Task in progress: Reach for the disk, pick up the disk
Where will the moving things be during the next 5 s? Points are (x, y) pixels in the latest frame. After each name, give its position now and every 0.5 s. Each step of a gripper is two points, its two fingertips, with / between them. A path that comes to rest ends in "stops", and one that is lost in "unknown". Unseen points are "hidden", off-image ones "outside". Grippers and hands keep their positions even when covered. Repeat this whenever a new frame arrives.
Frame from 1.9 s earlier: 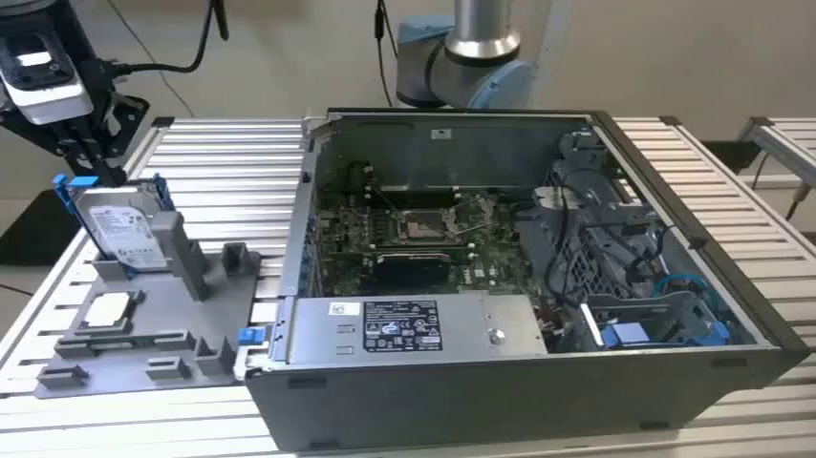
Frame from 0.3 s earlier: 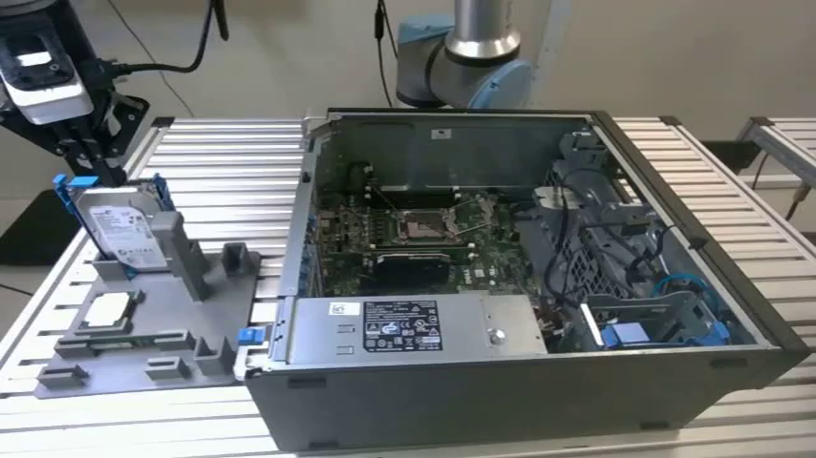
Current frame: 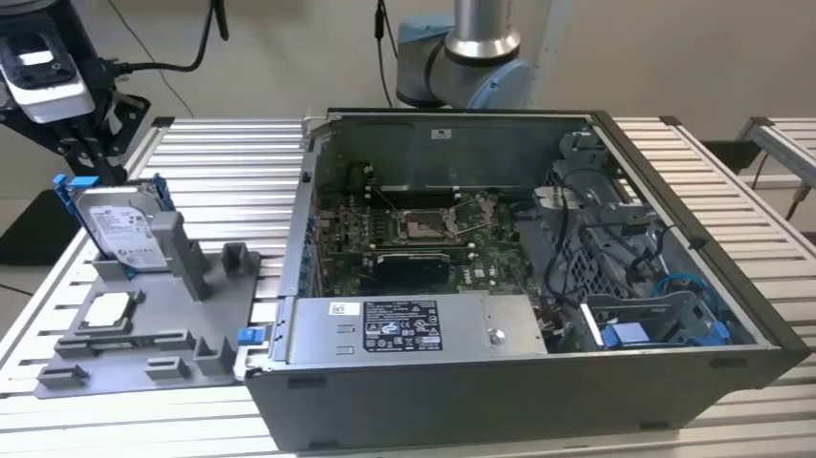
gripper: (123, 178)/(123, 178) (127, 167)/(127, 167) (114, 162)/(114, 162) (94, 163)/(94, 163) (82, 164)/(82, 164) stops

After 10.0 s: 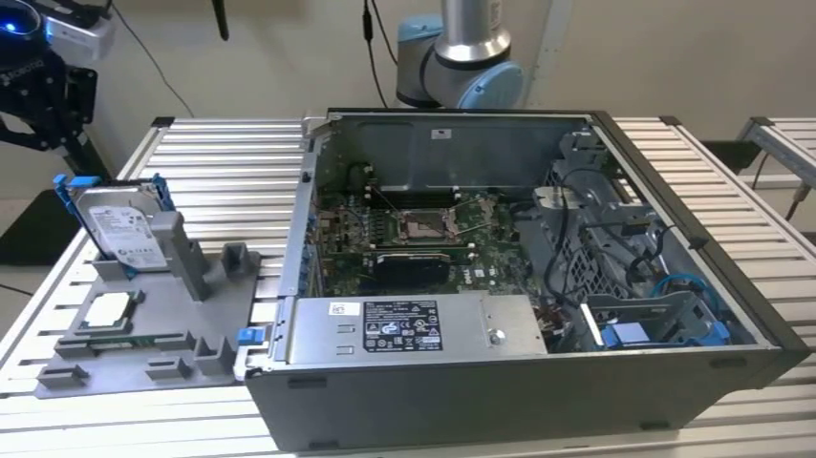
gripper: (88, 165)/(88, 165) (88, 166)/(88, 166) (87, 167)/(87, 167) (85, 167)/(85, 167) (85, 169)/(85, 169) (85, 171)/(85, 171) (84, 171)/(84, 171) (84, 172)/(84, 172) (95, 141)/(59, 187) stops

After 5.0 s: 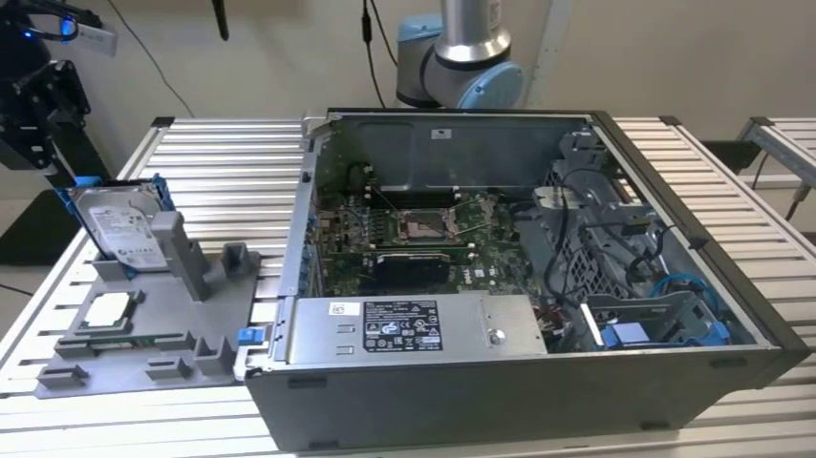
gripper: (95, 140)/(59, 187) (95, 140)/(59, 187) (96, 143)/(61, 190) (101, 149)/(68, 196) (103, 155)/(73, 202) (106, 161)/(78, 208) (109, 167)/(82, 214) (112, 173)/(87, 220) (115, 179)/(91, 226) (118, 184)/(94, 231) (121, 189)/(98, 236)

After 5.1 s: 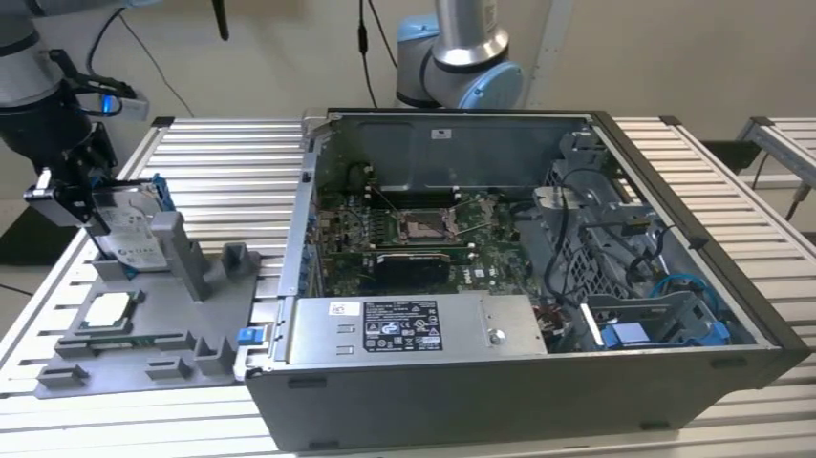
gripper: (121, 190)/(98, 237) (122, 190)/(99, 238) (122, 191)/(99, 238) (116, 220)/(116, 220) stops

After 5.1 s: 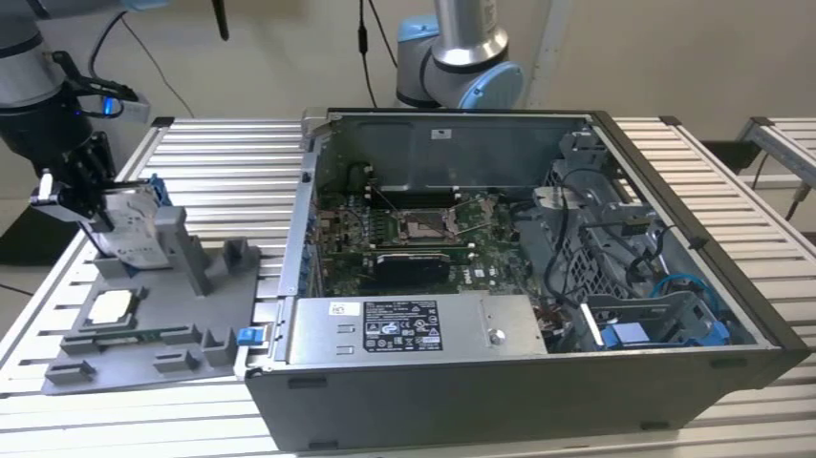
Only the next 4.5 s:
hard disk in blue caddy: (126, 225) (126, 225) (126, 223) (124, 218) (122, 213) (120, 209) (118, 205) (115, 201) (112, 196) (110, 191)
gripper: (114, 222)/(114, 222) (114, 222)/(114, 222) (113, 221)/(113, 221) (110, 216)/(110, 216) (106, 209)/(106, 209) (103, 204)/(103, 204) (101, 201)/(101, 201) (97, 195)/(97, 195) (94, 190)/(94, 190) (91, 185)/(91, 185)

